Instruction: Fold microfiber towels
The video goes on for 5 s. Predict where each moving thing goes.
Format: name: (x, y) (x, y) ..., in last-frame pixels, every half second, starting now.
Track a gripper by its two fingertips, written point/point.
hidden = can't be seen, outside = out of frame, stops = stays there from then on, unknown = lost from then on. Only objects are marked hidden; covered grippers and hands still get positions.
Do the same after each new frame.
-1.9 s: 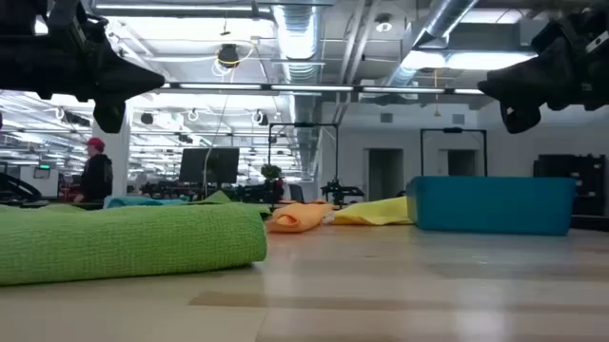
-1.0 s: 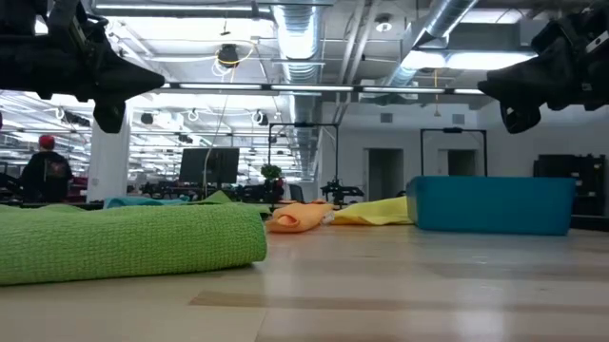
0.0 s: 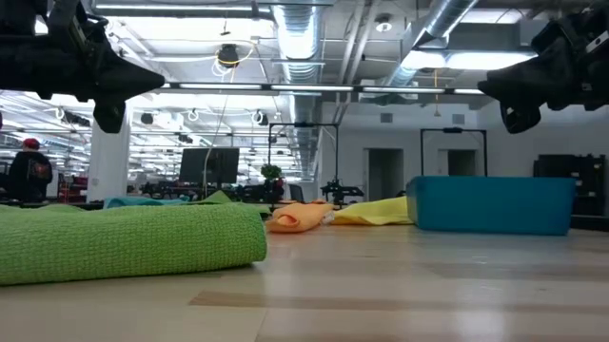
robot's left gripper: (164, 83)/(164, 83) (163, 82)/(163, 82) (167, 72)/(167, 72) outside outside (165, 0)/outside (133, 56)/(133, 37) (108, 116)/(106, 102) (108, 134)/(106, 121) (118, 131)/(117, 119) (121, 131)/(122, 119)
robot's right gripper: (489, 76)/(479, 87) (489, 76)/(479, 87) (484, 44)/(476, 61) (478, 31)/(474, 49) outside/(440, 2) (323, 1)/(329, 21) (256, 45)/(266, 70) (190, 112)/(206, 130) (171, 192)/(189, 200) (190, 205)/(198, 206) (175, 196)/(189, 200)

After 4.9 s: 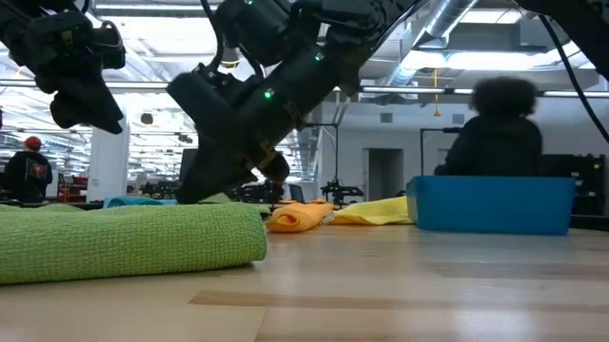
green microfiber towel: (119, 239) (120, 239) (121, 239) (143, 220) (180, 190) (217, 159) (231, 147) (232, 147) (233, 147) (248, 130) (264, 85)
robot's left gripper: (121, 131)/(121, 120) (122, 131)/(122, 119) (123, 131)/(124, 120) (155, 93)/(153, 74) (186, 48)/(174, 26) (189, 105)/(170, 90) (186, 105)/(167, 89) (198, 126)/(180, 116) (203, 161)/(189, 153) (199, 146)/(199, 146) (189, 13)/(189, 13)
robot's right gripper: (180, 198)/(188, 201) (169, 206)/(195, 213) (185, 218)/(188, 219) (183, 56)/(184, 57) outside outside outside outside outside outside outside

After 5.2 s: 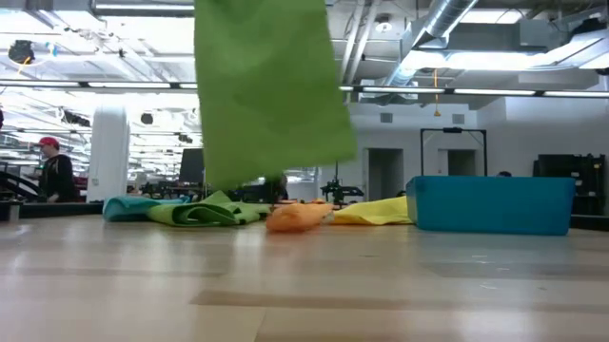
green microfiber towel: (268, 62) (243, 58) (241, 89) (262, 93) (300, 129) (304, 176) (319, 201) (319, 220) (319, 239) stops
robot's left gripper: outside outside (104, 23)/(104, 23) outside outside (6, 44)/(6, 44) (144, 108)/(144, 108) (189, 128)/(189, 128) (188, 152)/(184, 149) (227, 160)/(225, 159) (216, 202)/(209, 203)
robot's right gripper: outside outside outside outside outside (527, 68)/(528, 69) (513, 87)/(514, 88) (516, 128)/(517, 129) (498, 147)/(499, 148) (494, 164)/(495, 165) (491, 164)/(493, 164)

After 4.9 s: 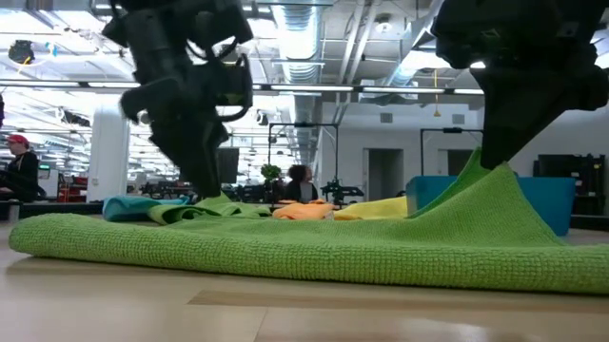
robot's left gripper: (216, 197)/(210, 197) (212, 209)/(205, 210) (211, 209)/(211, 209) (208, 209)/(208, 209) (212, 212)/(204, 214) (213, 213)/(211, 213) (211, 200)/(211, 200) (216, 194)/(215, 194) (220, 209)/(209, 213) (218, 214)/(216, 215) (208, 211)/(208, 211)
robot's right gripper: (492, 164)/(494, 164) (490, 163)/(492, 164) (489, 163)/(491, 163) (483, 161)/(486, 162) (480, 161)/(483, 162) (479, 162)/(481, 162) (479, 162)/(481, 162) (470, 161)/(472, 162) stops

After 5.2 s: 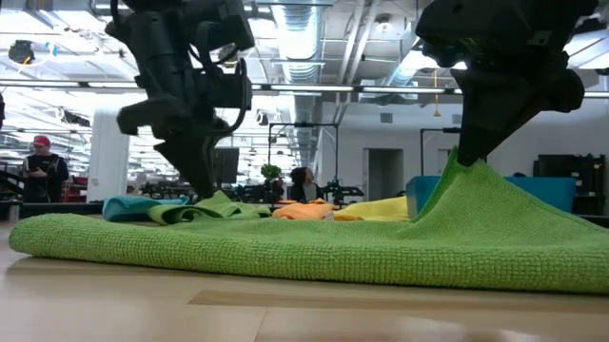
green microfiber towel: (319, 243) (319, 243) (319, 243) (319, 243) (319, 243) (318, 243) (318, 242) (314, 242) (309, 241) (304, 241) (300, 241)
robot's left gripper: (212, 195)/(212, 195) (216, 205)/(205, 209) (216, 209)/(206, 213) (221, 208)/(213, 211) (210, 219)/(202, 223) (210, 219)/(207, 221) (210, 204)/(210, 204) (185, 206)/(185, 206) (187, 207)/(187, 207) (179, 208)/(179, 208) (173, 206)/(173, 206)
robot's right gripper: (466, 161)/(469, 162) (465, 161)/(467, 162) (465, 161)/(467, 162) (464, 161)/(467, 162) (465, 161)/(467, 162) (465, 161)/(467, 162) (465, 161)/(467, 162) (454, 161)/(457, 162) (453, 174)/(461, 175) (448, 177)/(466, 180) (440, 168)/(459, 173)

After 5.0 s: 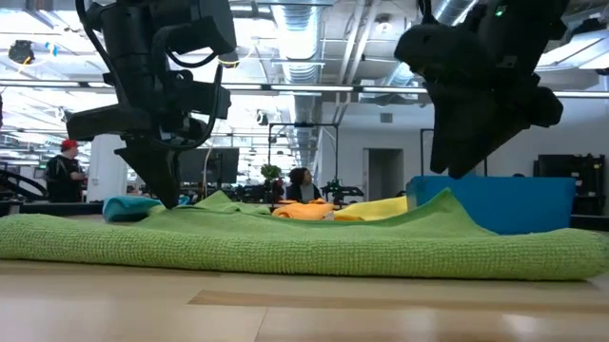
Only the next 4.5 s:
green microfiber towel: (300, 241) (292, 240) (288, 240) (287, 240) (288, 241) (287, 242) (285, 242) (280, 243) (282, 246) (286, 247)
robot's left gripper: (173, 206)/(173, 206) (160, 208)/(160, 208) (152, 201)/(152, 201) (141, 203)/(136, 205) (179, 90)/(177, 79) (99, 149)/(99, 149) (13, 266)/(13, 266) outside outside (105, 70)/(105, 70)
robot's right gripper: (440, 168)/(459, 173) (436, 172)/(452, 183) (462, 219)/(474, 227) (481, 255)/(493, 260) (477, 243)/(488, 250) (483, 232)/(494, 243) (470, 207)/(481, 222) (489, 192)/(495, 205) (546, 296)/(546, 298) (477, 181)/(479, 188)

